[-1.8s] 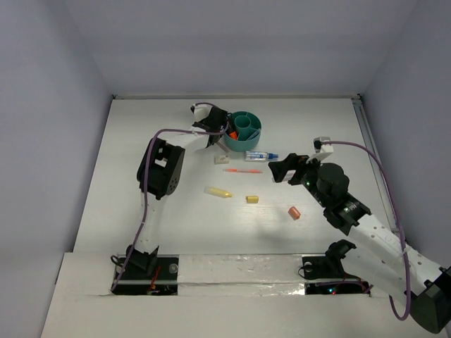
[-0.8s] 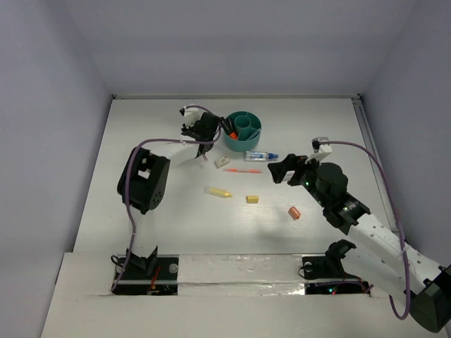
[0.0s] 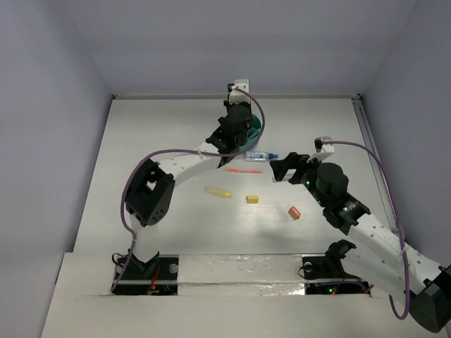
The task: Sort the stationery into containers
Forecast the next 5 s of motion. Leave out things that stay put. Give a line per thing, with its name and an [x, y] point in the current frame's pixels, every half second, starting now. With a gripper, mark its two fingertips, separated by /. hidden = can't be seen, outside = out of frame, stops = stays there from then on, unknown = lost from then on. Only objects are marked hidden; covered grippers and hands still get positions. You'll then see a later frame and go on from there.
left gripper: [243, 117]/[237, 117] [254, 125]/[248, 123] [256, 127]/[251, 125] [256, 130]/[250, 127] [258, 124]/[244, 120] [262, 112]/[234, 107] [262, 132]/[237, 123] [263, 170]/[247, 155] [262, 176]/[249, 161] [260, 175]/[249, 162] [255, 175]/[249, 168]
right gripper: [269, 162]/[291, 152] [271, 161]/[292, 152] [272, 160]/[293, 151] [272, 160]/[293, 151] [272, 160]/[293, 151] [272, 160]/[293, 151] [274, 159]/[297, 151] [278, 157]/[301, 152] stops

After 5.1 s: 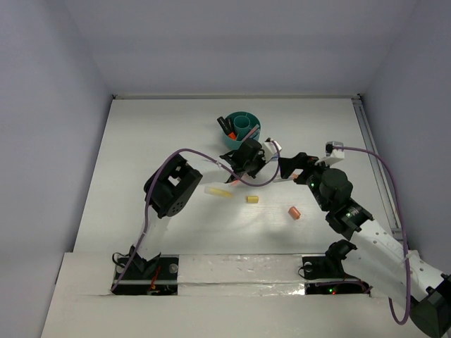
thin orange pen: [247, 175] hidden [244, 137] [248, 130] [250, 128] [250, 129] [252, 131] stops
left gripper: [254, 175]/[249, 170] [248, 175]/[244, 170] [252, 135]/[246, 132] [254, 124]/[248, 121] [256, 124]/[250, 121] [256, 126]/[249, 123] [258, 124]/[244, 118] [261, 98]/[234, 95] [247, 117]/[220, 114] [225, 159]/[204, 154] [207, 176]/[186, 168]
right gripper: [278, 158]/[301, 152] [278, 158]/[300, 152] [278, 158]/[300, 152] [276, 160]/[297, 152] [275, 160]/[296, 152] [275, 159]/[294, 151] [274, 159]/[293, 151] [272, 160]/[289, 150] [270, 146]/[286, 141] [267, 123]/[282, 127] [262, 113]/[279, 116]

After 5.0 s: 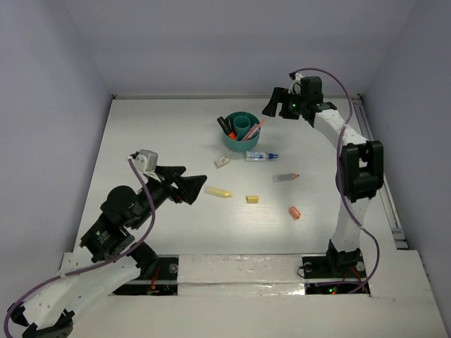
pale pink pen: [249, 132] [249, 132] [248, 132] [246, 134] [244, 134] [243, 134] [243, 134] [241, 136] stops
thin orange pen: [255, 130] [255, 130] [255, 130] [254, 134] [251, 137] [250, 136] [249, 135] [244, 137] [240, 139] stops
black and orange highlighter: [227, 128] [227, 128] [226, 127] [226, 123] [227, 120] [227, 119] [227, 119] [229, 117] stops
right gripper: [262, 113]/[279, 116] [256, 115]/[271, 120] [254, 118]/[267, 124] [256, 121]/[268, 127] [262, 119]/[273, 124] [263, 124]/[272, 129] [262, 132]/[269, 137] [260, 134]/[267, 138] [259, 136]/[265, 138] [256, 138]/[262, 140] [253, 139]/[260, 140]

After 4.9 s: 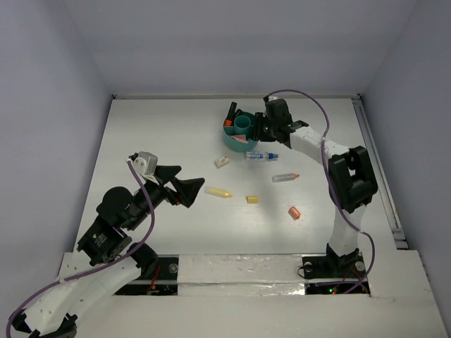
clear bottle with blue cap: [261, 156] [261, 157] [261, 158] [261, 158] hidden hidden [261, 159] [260, 162] [259, 162] hidden [241, 113]
left gripper: [205, 179]/[182, 167] [205, 178]/[182, 167] [213, 178]/[190, 167] [252, 173]/[232, 155] [295, 153]/[271, 127] [301, 163]/[285, 145] [295, 158]/[282, 142] [279, 161]/[276, 153] [275, 152]/[271, 145] [263, 111]/[255, 107] [250, 104]/[241, 101]
right gripper: [254, 139]/[259, 141] [249, 139]/[260, 138] [255, 138]/[269, 143] [295, 147]/[313, 137] [320, 152]/[346, 152] [317, 154]/[344, 155] [313, 154]/[341, 155] [312, 154]/[340, 154] stops

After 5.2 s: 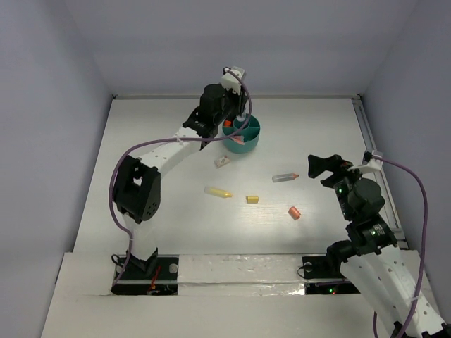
thin orange pen: [237, 140] [237, 140] [237, 140] [237, 140] [238, 139] [240, 139] [240, 139] [240, 139] [240, 139] [239, 138] [231, 132]
clear bottle with blue cap: [241, 113] [242, 115] [242, 118] [242, 120] stops
black and orange highlighter: [230, 115] [230, 115] [230, 115] hidden hidden hidden hidden [231, 116] [231, 116] [233, 116] [244, 116]
left gripper: [245, 109]/[236, 107] [246, 112]/[237, 109] [247, 114]/[237, 112] [248, 115]/[233, 110] [250, 115]/[229, 108] [249, 117]/[216, 102] [232, 146]/[206, 137] [216, 168]/[195, 163] [209, 171]/[188, 166] [204, 173]/[182, 169] [205, 173]/[183, 169]
right gripper: [309, 156]/[335, 155] [308, 155]/[334, 154] [307, 155]/[333, 154] [306, 155]/[332, 153] [305, 155]/[331, 153] [295, 155]/[319, 151] [278, 151]/[296, 154] [262, 141]/[276, 148] [258, 133]/[270, 138] [255, 127]/[265, 130] [255, 132]/[266, 133]

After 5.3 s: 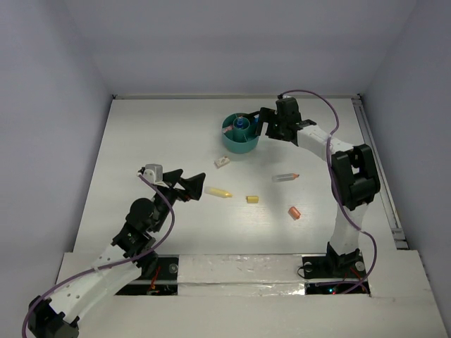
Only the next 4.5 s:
left gripper: [206, 173]/[183, 170] [207, 173]/[184, 170] [209, 174]/[186, 170] [220, 184]/[200, 175] [225, 178]/[194, 169] [240, 172]/[203, 161] [271, 179]/[240, 158] [295, 186]/[285, 168] [291, 184]/[284, 170] [287, 183]/[283, 173]
right gripper: [255, 134]/[266, 135] [255, 133]/[267, 134] [259, 132]/[270, 133] [259, 155]/[278, 161] [262, 173]/[284, 179] [265, 183]/[288, 190] [277, 176]/[301, 190] [299, 168]/[321, 193] [299, 171]/[320, 195] [298, 172]/[319, 195]

